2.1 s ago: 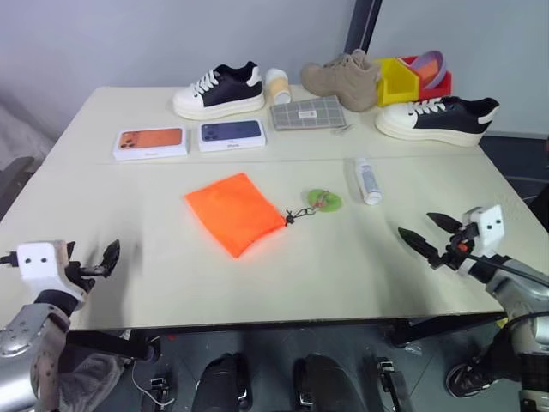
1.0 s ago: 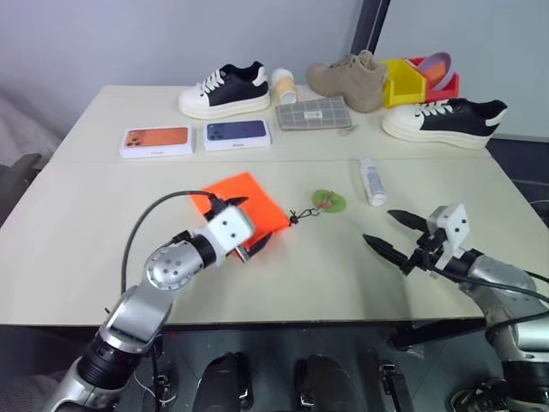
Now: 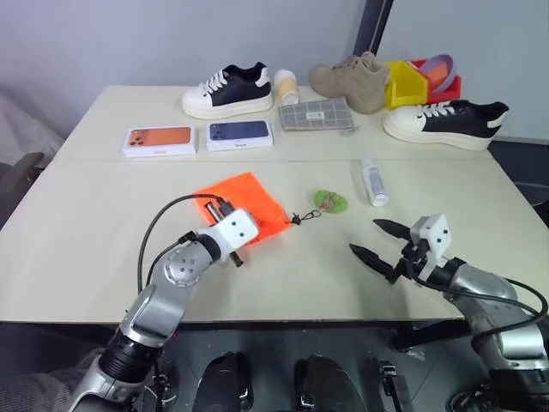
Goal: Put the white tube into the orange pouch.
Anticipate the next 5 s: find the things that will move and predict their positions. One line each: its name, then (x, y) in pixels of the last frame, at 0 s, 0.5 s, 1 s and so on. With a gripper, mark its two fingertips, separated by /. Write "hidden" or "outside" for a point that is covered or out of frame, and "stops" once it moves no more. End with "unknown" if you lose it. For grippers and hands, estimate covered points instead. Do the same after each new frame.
white tube: (375, 183) (372, 183) (374, 183) (353, 203) (310, 239) (282, 232) (262, 219) (256, 230) (252, 235) (249, 235) (242, 232)
green drawstring tag: (330, 202) (327, 202) (329, 202) (328, 201) (328, 201) (330, 202) (330, 202) (329, 202) (325, 205) (320, 209) (319, 209)
left gripper: (247, 220)/(252, 225) (251, 213)/(255, 218) (253, 212)/(257, 216) (255, 209)/(259, 214) (258, 206)/(262, 211) (265, 212)/(269, 217) (274, 225)/(278, 230) (270, 226)/(275, 229) (258, 234)/(262, 238) (246, 241)/(248, 245) (247, 244)/(250, 248)
right gripper: (349, 244)/(373, 220) (360, 201)/(389, 188) (366, 192)/(386, 188) (354, 217)/(369, 210) (319, 257)/(334, 243) (292, 249)/(308, 235) (274, 233)/(292, 218) (264, 243)/(288, 221) (291, 262)/(310, 235) (292, 259)/(305, 239) (270, 249)/(273, 245)

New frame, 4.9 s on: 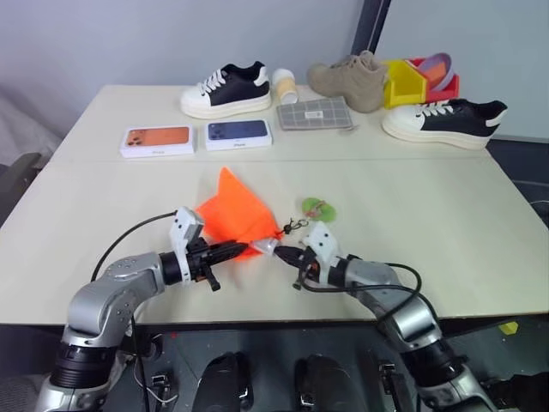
orange drawstring pouch: (235, 216) (234, 221) (233, 224) (237, 222) (242, 221) (244, 222) (246, 222) stops
white tube: (244, 234) (234, 227) (233, 230) (236, 229) (240, 227) (242, 227) (245, 227) stops
green drawstring tag: (319, 209) (318, 209) (317, 210) (320, 211) (323, 210) (322, 204) (322, 197) (340, 188) (356, 185) stops
left gripper: (246, 243)/(249, 246) (249, 254)/(251, 258) (242, 258)/(247, 264) (233, 240)/(244, 254) (236, 224)/(248, 240) (264, 216)/(273, 237) (289, 208)/(296, 234) (291, 206)/(298, 233) (288, 205)/(298, 231) (294, 204)/(305, 227) (303, 207)/(315, 226)
right gripper: (274, 251)/(276, 246) (275, 248)/(281, 238) (304, 245)/(314, 228) (318, 223)/(326, 210) (327, 221)/(331, 216) (327, 217)/(331, 212) (327, 212)/(331, 207) (342, 202)/(348, 197) (358, 199)/(363, 195) stops

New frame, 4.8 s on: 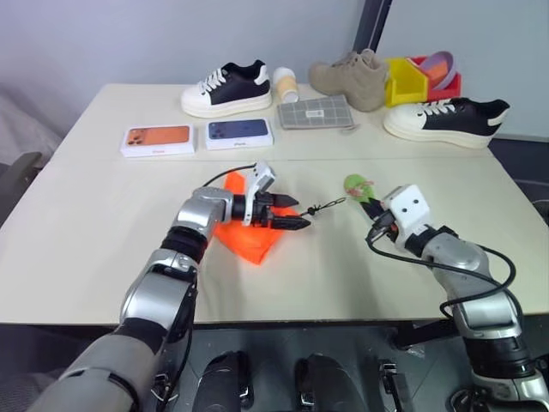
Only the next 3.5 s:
orange drawstring pouch: (250, 220) (247, 219) (246, 218) (245, 218) (245, 218) (243, 218) (237, 218) (231, 220)
white tube: (249, 225) (245, 224) (245, 223) (244, 223) (244, 223) (243, 223) (237, 223) (231, 223)
green drawstring tag: (359, 189) (351, 187) (357, 191) (359, 191) (359, 192) (360, 190) (366, 187) (371, 188)
left gripper: (299, 203)/(311, 223) (307, 212)/(318, 228) (309, 211)/(320, 230) (313, 205)/(322, 225) (313, 208)/(322, 227) (312, 214)/(316, 225) (298, 224)/(300, 228) (279, 233)/(279, 239)
right gripper: (360, 203)/(365, 198) (353, 202)/(358, 197) (359, 205)/(364, 201) (360, 206)/(365, 202) (360, 207)/(365, 203) (361, 206)/(366, 201) (369, 202)/(374, 197) (375, 201)/(380, 197)

